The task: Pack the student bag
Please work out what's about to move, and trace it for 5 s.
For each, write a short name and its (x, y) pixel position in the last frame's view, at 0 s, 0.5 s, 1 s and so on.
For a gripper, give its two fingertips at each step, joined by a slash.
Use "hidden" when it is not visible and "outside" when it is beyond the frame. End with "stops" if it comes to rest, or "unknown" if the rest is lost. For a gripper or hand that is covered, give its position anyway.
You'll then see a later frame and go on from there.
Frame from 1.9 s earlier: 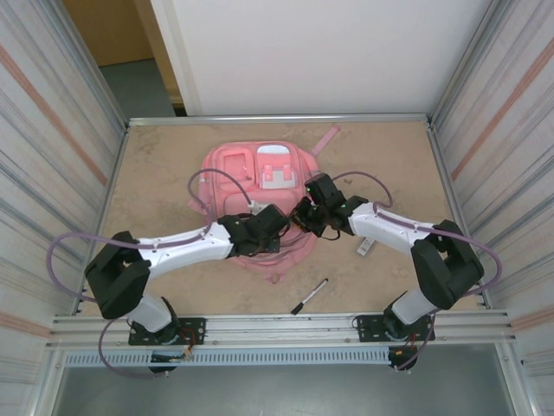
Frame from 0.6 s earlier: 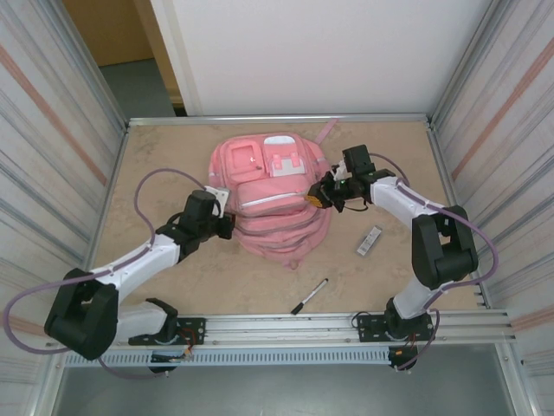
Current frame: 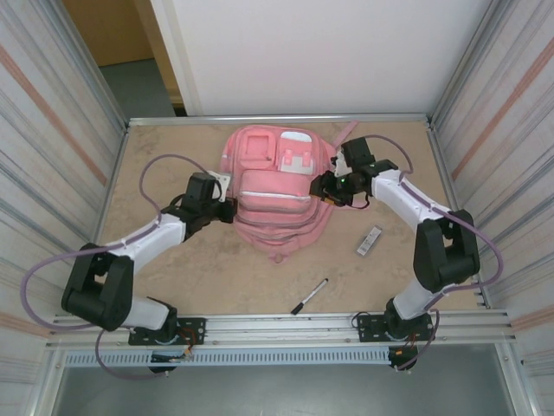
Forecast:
pink backpack: (279, 188) (287, 194) (287, 194) (286, 196) (286, 195) (287, 195) (287, 195) (287, 195) (284, 189) (286, 192) (290, 197)
white rectangular eraser: (370, 241) (370, 241) (370, 241) (370, 241) (370, 241) (370, 241) (370, 241) (372, 242) (364, 234) (339, 223) (310, 212)
robot's left gripper: (234, 202)/(234, 202) (258, 214)/(258, 214) (261, 217)/(261, 217) (254, 211)/(254, 211) (229, 194)/(249, 204) (272, 198)/(286, 225) (281, 198)/(292, 227) (295, 210)/(303, 241) (285, 210)/(286, 210) (294, 200)/(294, 200) (297, 194)/(298, 194)
robot's right gripper: (310, 193)/(320, 198) (274, 223)/(281, 208) (272, 219)/(273, 217) (271, 218)/(271, 217) (275, 215)/(296, 189) (370, 214)/(397, 231) (355, 236)/(376, 250) (360, 240)/(373, 249) (354, 231)/(364, 240) (323, 218)/(332, 228) (301, 201)/(312, 221)

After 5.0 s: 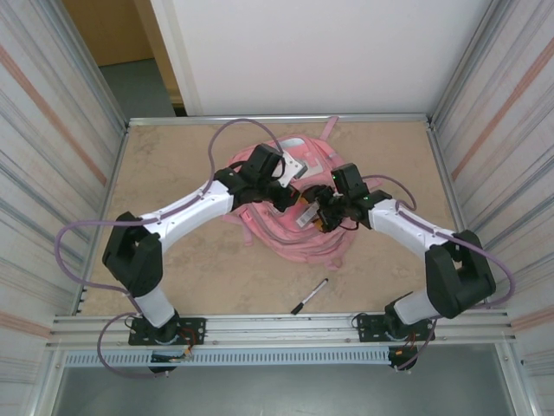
pink backpack: (290, 197) (288, 197) (285, 197) (281, 197) (280, 198) (278, 201) (278, 205) (278, 208) stops
white rectangular eraser: (310, 212) (301, 210) (290, 208) (280, 206) (280, 207) (279, 209) hidden hidden hidden hidden hidden
white marker with black cap: (309, 296) (309, 296) (309, 296) (309, 296) (305, 273) (293, 220) hidden hidden hidden hidden hidden
robot's left gripper: (298, 194)/(298, 194) (287, 193)/(287, 193) (274, 190)/(274, 191) (271, 192)/(271, 192) (269, 191)/(269, 192) (270, 194)/(270, 194) (273, 198)/(273, 198) (274, 196)/(274, 196) (271, 191)/(275, 195) (239, 198)/(253, 200) (240, 221)/(253, 217)
robot's right gripper: (301, 201)/(312, 220) (304, 207)/(319, 223) (296, 300)/(300, 275) (310, 307)/(304, 290) (304, 289)/(304, 287) (289, 224)/(289, 223) (285, 231)/(284, 230) (273, 214)/(272, 210) (279, 225)/(279, 210) (302, 236)/(316, 210) (314, 216)/(331, 216)

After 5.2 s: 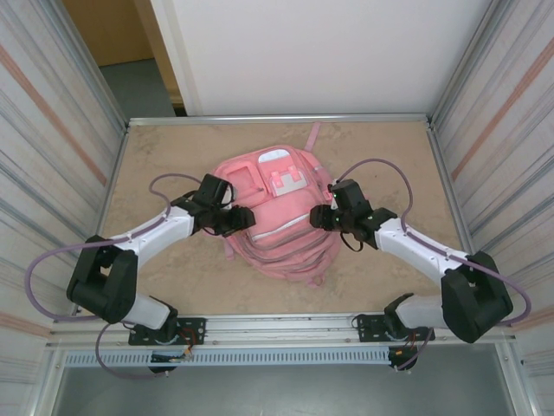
pink backpack: (277, 211) (273, 204) (270, 201) (271, 203) (270, 197) (270, 195) (270, 194) stops
robot's left gripper: (242, 226)/(252, 221) (248, 222)/(254, 219) (253, 219)/(254, 218) (267, 222)/(267, 221) (274, 221)/(274, 220) (271, 221)/(274, 215) (253, 219)/(262, 212) (267, 212)/(269, 211) (270, 209)/(270, 209) stops
robot's right gripper: (312, 216)/(324, 217) (313, 204)/(315, 204) (312, 181)/(322, 181) (299, 221)/(311, 226) (301, 225)/(302, 225) (303, 205)/(308, 207) (280, 228)/(291, 233) (275, 231)/(285, 236) (278, 227)/(288, 234) (280, 222)/(289, 228) (290, 225)/(290, 226)

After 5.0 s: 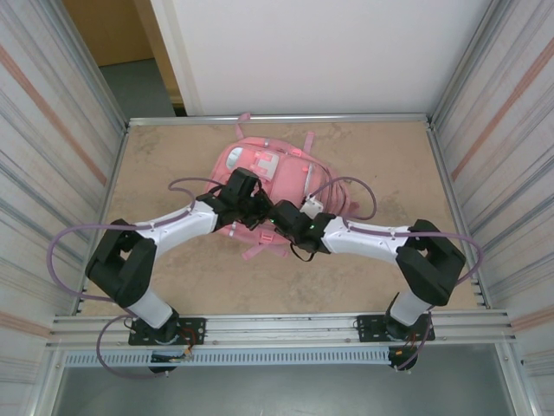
pink backpack: (274, 192) (271, 193) (272, 195) (279, 199) (282, 200) (283, 198) (279, 195) (272, 193) (269, 198) stops
robot's left gripper: (274, 209)/(274, 209) (269, 209)/(269, 209) (256, 208)/(256, 208) (240, 192)/(250, 185) (248, 221)/(260, 212) (258, 219)/(260, 218) (244, 205)/(246, 204) (208, 190)/(217, 183) (229, 219)/(243, 207) (231, 217)/(232, 217) (236, 207)/(237, 207)
robot's right gripper: (290, 225)/(290, 226) (303, 227)/(304, 228) (297, 228)/(298, 228) (267, 239)/(268, 239) (264, 240)/(264, 240) (271, 238)/(271, 238) (300, 226)/(300, 226) (274, 228)/(275, 228) (258, 237)/(258, 237) (260, 239)/(260, 239) (287, 217)/(289, 217)

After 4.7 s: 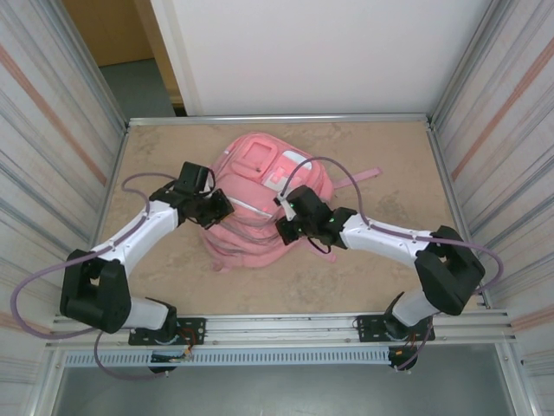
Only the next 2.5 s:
pink backpack: (265, 198) (269, 195) (277, 199) stops
robot's left gripper: (228, 210)/(229, 209) (239, 206)/(240, 205) (235, 205)/(258, 198) (172, 217)/(203, 216) (163, 200)/(193, 202) (167, 189)/(196, 190)
robot's right gripper: (279, 226)/(279, 226) (290, 216)/(295, 214) (368, 191)/(399, 199) (376, 208)/(408, 213) (368, 199)/(398, 200) (369, 192)/(397, 193)

